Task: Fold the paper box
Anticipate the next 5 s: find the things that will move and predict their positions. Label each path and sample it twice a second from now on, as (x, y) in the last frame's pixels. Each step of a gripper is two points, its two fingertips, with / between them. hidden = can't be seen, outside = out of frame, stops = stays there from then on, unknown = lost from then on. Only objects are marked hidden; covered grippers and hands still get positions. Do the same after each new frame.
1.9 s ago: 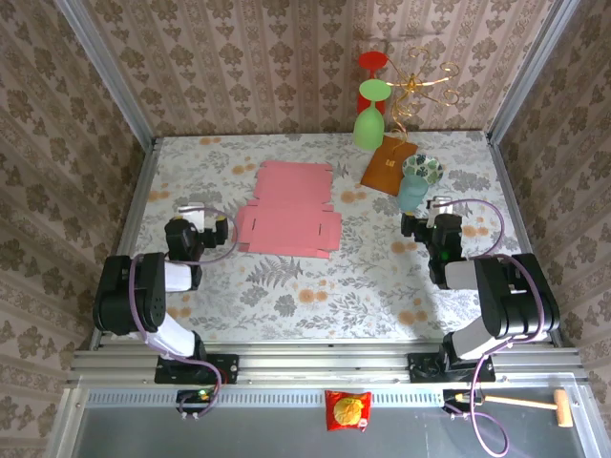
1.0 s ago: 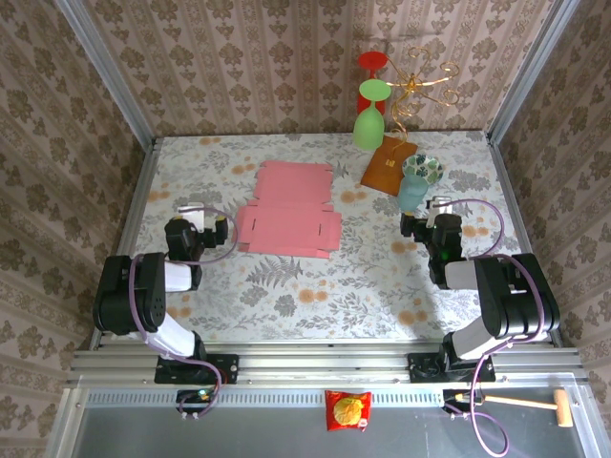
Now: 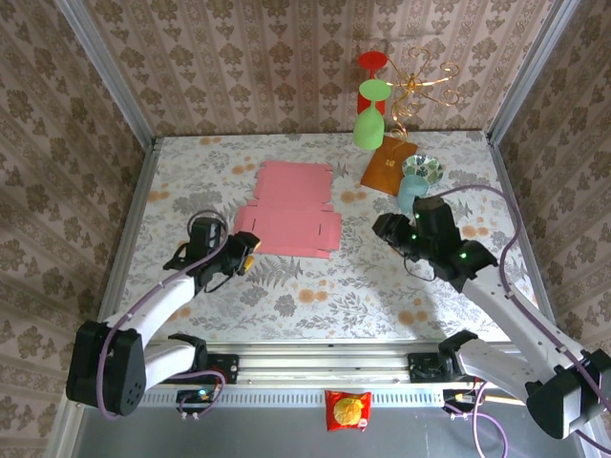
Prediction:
pink paper box: (289, 211) (291, 209) (292, 207) (293, 205) (294, 198) (299, 195) (302, 195) (303, 193) (307, 184) (301, 181) (301, 184)
robot's left gripper: (252, 256)/(258, 242) (258, 252)/(261, 237) (256, 254)/(259, 240) (258, 243)/(258, 241) (259, 227)/(259, 226) (268, 228)/(268, 227) (274, 229)/(274, 229) (275, 227)/(275, 227) (245, 204)/(245, 187) (243, 196)/(246, 180) (251, 191)/(255, 176)
robot's right gripper: (377, 224)/(388, 233) (365, 226)/(374, 237) (364, 226)/(372, 238) (362, 226)/(370, 237) (346, 227)/(352, 239) (316, 228)/(321, 243) (307, 227)/(310, 238) (307, 223)/(308, 226) (310, 199)/(310, 200) (309, 177)/(309, 178) (311, 181)/(311, 182)

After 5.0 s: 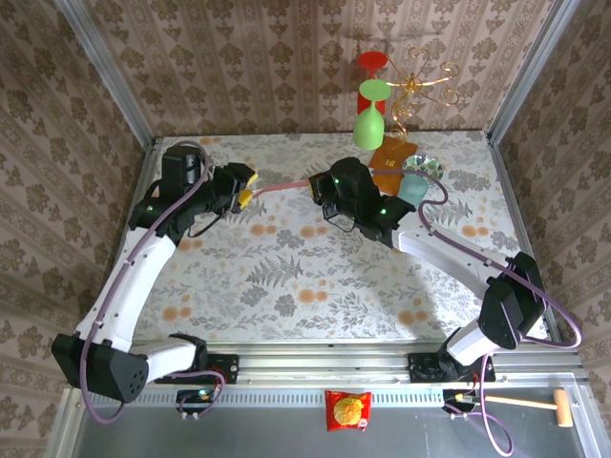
pink paper box: (301, 184) (304, 181) (307, 189) (313, 207) (320, 212) (322, 234) (323, 236) (331, 236) (330, 233) (330, 227) (330, 227)
robot's left gripper: (251, 191)/(256, 176) (264, 193)/(268, 181) (250, 169)/(256, 152) (249, 199)/(251, 193) (238, 199)/(241, 191) (232, 207)/(238, 195) (242, 212)/(249, 199) (246, 235)/(247, 232) (272, 232)/(272, 229) (283, 224)/(283, 220) (286, 218)/(286, 212)
robot's right gripper: (311, 181)/(311, 182) (311, 179)/(311, 179) (320, 179)/(320, 180) (329, 181)/(329, 182) (323, 184)/(323, 185) (319, 192)/(319, 192) (321, 196)/(321, 196) (331, 190)/(331, 190) (340, 185)/(340, 185) stops

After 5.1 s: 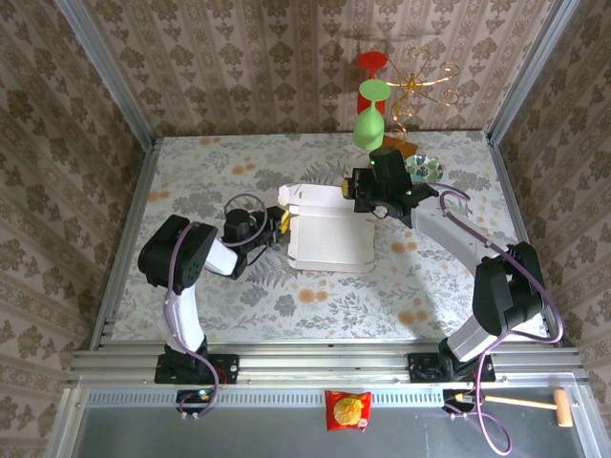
pink paper box: (330, 227) (334, 228) (340, 234) (341, 238) (339, 238) (337, 238) (340, 239) (342, 239) (347, 238) (352, 238) (353, 239)
robot's left gripper: (288, 216)/(288, 211) (295, 216)/(296, 210) (305, 225)/(308, 220) (299, 230)/(308, 221) (236, 209)/(242, 203) (261, 218)/(269, 217) (280, 218)/(289, 219) (286, 216)/(295, 217) (292, 219)/(300, 221) (298, 222)/(303, 224) (302, 219)/(308, 221)

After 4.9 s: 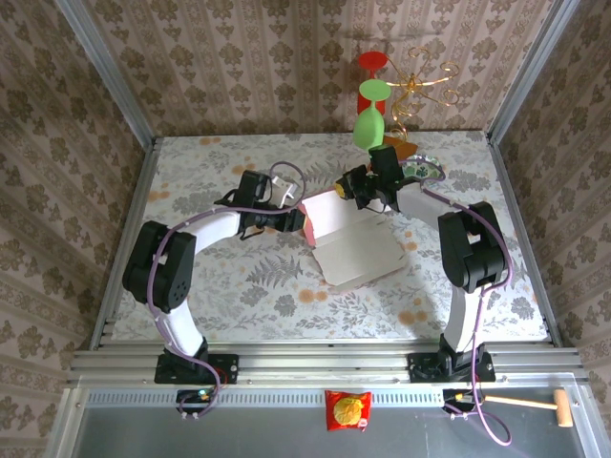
pink paper box: (352, 239) (355, 239) (352, 239) (347, 231) (347, 231) (344, 228) (341, 225) (337, 221) (334, 218) stops
robot's left gripper: (300, 219)/(306, 221) (304, 219)/(311, 222) (300, 220)/(309, 222) (295, 225)/(304, 228) (299, 226)/(306, 228) (300, 222)/(307, 224) (297, 220)/(306, 223) (291, 212)/(297, 214) (292, 210)/(298, 212) stops

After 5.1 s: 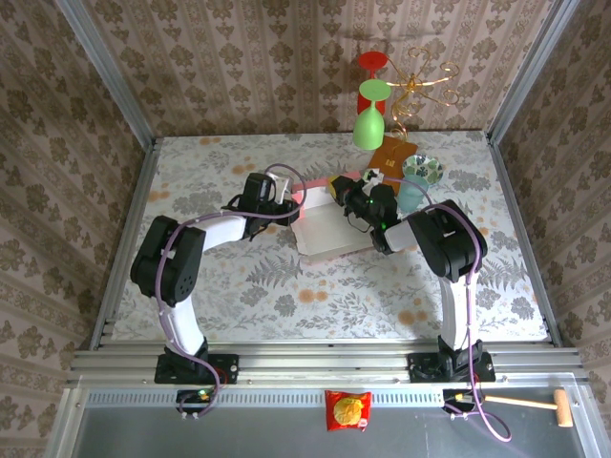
pink paper box: (331, 218) (331, 216) (331, 215) (331, 214) (331, 213) (331, 212) (329, 212) (326, 211) (315, 209) (301, 208) (305, 211)
robot's left gripper: (291, 207)/(298, 209) (293, 205)/(298, 207) (294, 204)/(296, 204) (296, 201)/(296, 201) (295, 199)/(296, 199) (293, 200)/(293, 200) (289, 201)/(293, 200) (288, 201)/(289, 201) (271, 204)/(272, 203) (257, 202)/(258, 202) (259, 213)/(260, 213)
robot's right gripper: (329, 180)/(329, 180) (329, 181)/(329, 181) (330, 180)/(330, 180) (331, 178)/(331, 178) (331, 177)/(331, 177) (329, 177)/(329, 177) (327, 178)/(327, 178) (325, 178)/(325, 178) (335, 178)/(335, 193) (351, 157)/(356, 169) (339, 165)/(347, 175)

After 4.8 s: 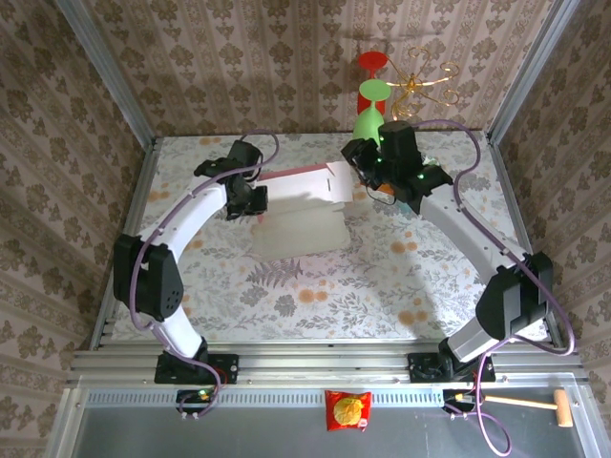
pink paper box: (302, 210) (310, 214) (313, 219) (313, 216) (313, 213) (314, 211) (315, 210) (315, 208) stops
robot's left gripper: (257, 210)/(258, 210) (263, 214)/(264, 214) (267, 217)/(268, 217) (267, 216)/(268, 216) (267, 212)/(268, 212) (267, 212)/(268, 212) (268, 207)/(269, 207) (269, 206)/(270, 206) (269, 204)/(270, 204) stops
robot's right gripper: (344, 152)/(352, 162) (337, 168)/(346, 178) (340, 164)/(348, 176) (338, 168)/(346, 179) (336, 168)/(339, 174) (347, 167)/(352, 179) (376, 216)/(379, 226) (366, 205)/(368, 217) (360, 197)/(363, 209) (350, 203)/(355, 214) (348, 203)/(355, 213)

